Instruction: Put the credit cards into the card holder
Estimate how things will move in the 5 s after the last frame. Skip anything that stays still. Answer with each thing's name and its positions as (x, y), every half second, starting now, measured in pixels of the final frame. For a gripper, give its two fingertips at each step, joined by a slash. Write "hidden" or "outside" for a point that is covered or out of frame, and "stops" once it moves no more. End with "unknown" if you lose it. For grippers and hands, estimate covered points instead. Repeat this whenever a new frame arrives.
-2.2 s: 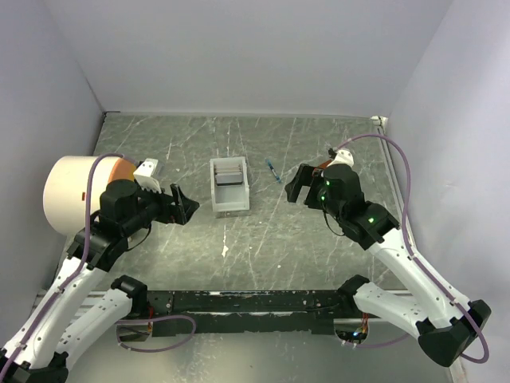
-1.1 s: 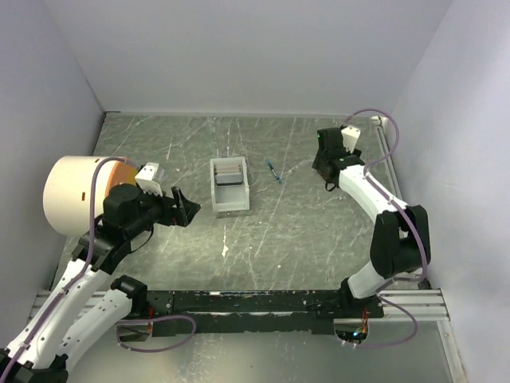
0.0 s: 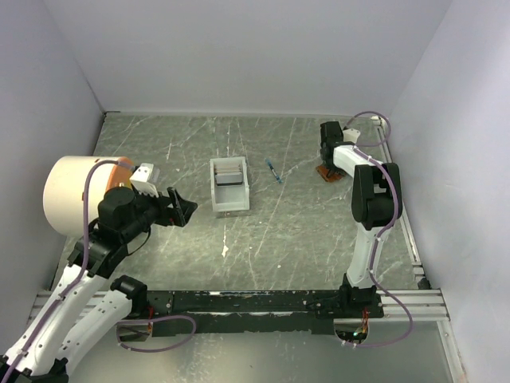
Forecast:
brown leather card holder: (333, 169) (333, 169) (333, 172) (326, 184) (296, 205) (271, 227) (274, 233) (282, 232) (279, 228) (270, 218) (254, 228)
robot's left gripper: (173, 199)/(195, 203) (172, 199)/(194, 202) (171, 198)/(193, 202) (172, 198)/(194, 204) (179, 197)/(198, 206) (194, 198)/(207, 207) (206, 206)/(216, 213) (226, 215)/(236, 221) (221, 209)/(233, 215) (200, 203)/(214, 206) (174, 200)/(188, 199)
robot's right gripper: (334, 169)/(342, 173) (336, 175)/(341, 177) (341, 184)/(341, 185) (336, 187)/(337, 187) (299, 195)/(300, 195) (271, 228)/(272, 228) (302, 235)/(303, 235) (313, 233)/(314, 233) (311, 226)/(312, 226) (279, 214)/(279, 214) (222, 226)/(223, 225)

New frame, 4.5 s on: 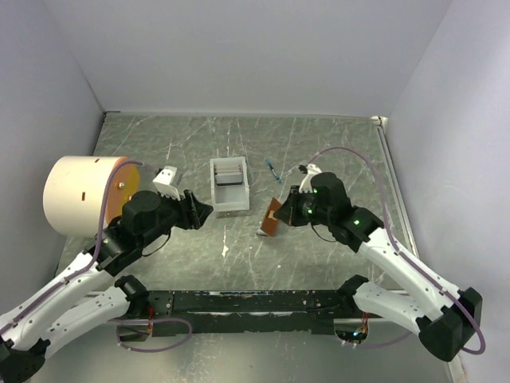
brown leather card holder: (269, 218) (253, 229) (237, 240) (231, 246) stops
robot's left gripper: (198, 203)/(212, 206) (173, 200)/(188, 200) (202, 223)/(216, 224) (208, 238)/(213, 237) (209, 247)/(212, 246) (216, 249)/(218, 248) (228, 246)/(230, 245) (237, 244)/(241, 243) (245, 237)/(249, 237) (248, 236)/(252, 236) (241, 227)/(247, 226)
robot's right gripper: (274, 214)/(275, 214) (222, 227)/(223, 226) (257, 244)/(258, 243) (267, 245)/(268, 244) (269, 246)/(270, 245) (268, 245)/(269, 245) (267, 245)/(269, 245) (259, 238)/(268, 236) (247, 247)/(253, 245) (237, 252)/(242, 250) (246, 244)/(250, 244)

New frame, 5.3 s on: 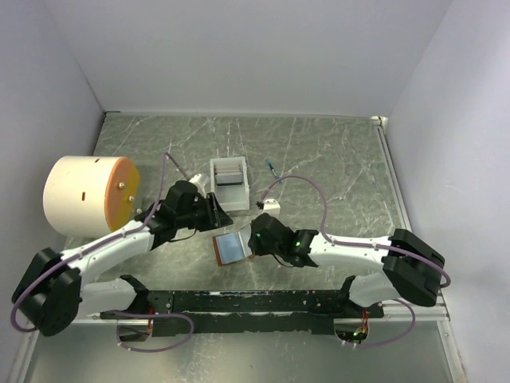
robot's left gripper: (225, 223)/(232, 222) (212, 248)/(222, 245) (221, 248)/(228, 246) (228, 245)/(228, 245) (225, 248)/(225, 248) (222, 251)/(225, 250) (223, 251)/(227, 250) stops
robot's right gripper: (249, 243)/(253, 243) (254, 249)/(258, 249) (255, 249)/(258, 249) (254, 251)/(257, 250) (241, 251)/(250, 249) (242, 254)/(246, 253) stops

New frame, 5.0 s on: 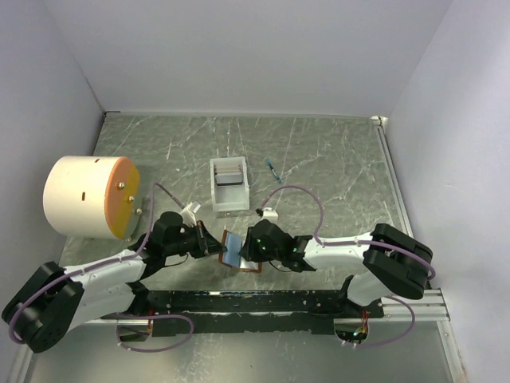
robot's left gripper: (226, 248)/(226, 248) (221, 249)/(221, 249) (220, 249)/(220, 249) (219, 249)/(219, 249) (219, 249)/(219, 249) (218, 248)/(218, 248) (218, 249)/(218, 249) (218, 249)/(218, 249) (218, 251)/(219, 250) (211, 220)/(221, 220) (221, 170)/(234, 181)
robot's right gripper: (240, 252)/(246, 252) (230, 248)/(241, 248) (225, 254)/(239, 253) (223, 253)/(238, 253) (222, 254)/(237, 253) (222, 255)/(237, 255) (235, 251)/(251, 251) (242, 240)/(256, 241) (240, 247)/(243, 247) (244, 253)/(246, 253) (240, 253)/(243, 253)

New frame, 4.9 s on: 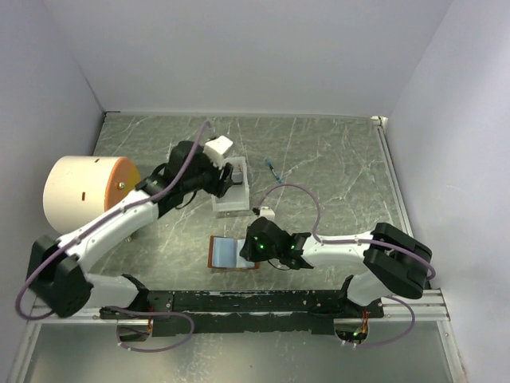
robot's left gripper: (219, 173)/(232, 183) (230, 166)/(240, 186) (228, 163)/(233, 179) (230, 161)/(234, 177) (229, 162)/(234, 179) (229, 164)/(233, 179) (229, 165)/(232, 174) (229, 164)/(231, 175) (228, 164)/(230, 173) (229, 165)/(231, 172) (230, 167)/(231, 169)

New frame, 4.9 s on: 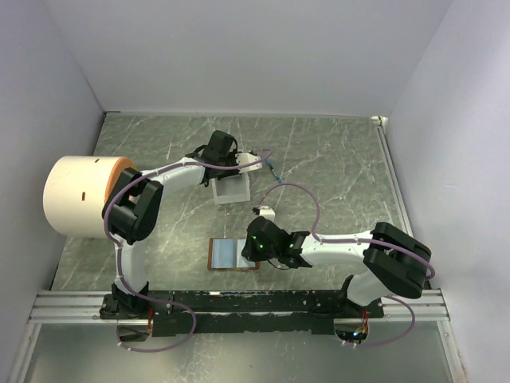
grey credit card with black stripe: hidden hidden hidden hidden (224, 151) (220, 167) (220, 203) (221, 229) (222, 235) stops
robot's left gripper: (230, 166)/(231, 170) (232, 169)/(232, 169) (232, 166)/(232, 166) (234, 163)/(234, 163) (230, 149)/(230, 149) (216, 153)/(216, 153) (215, 200)/(215, 200) (215, 225)/(215, 225) (216, 230)/(216, 230) stops
robot's right gripper: (242, 253)/(244, 253) (242, 253)/(244, 253) (242, 253)/(244, 253) (244, 255)/(246, 255) (244, 255)/(246, 255) (243, 255)/(245, 254) (242, 254)/(244, 254) (238, 248)/(241, 248) (229, 237)/(235, 238) (228, 239)/(229, 239) (229, 238)/(229, 238)

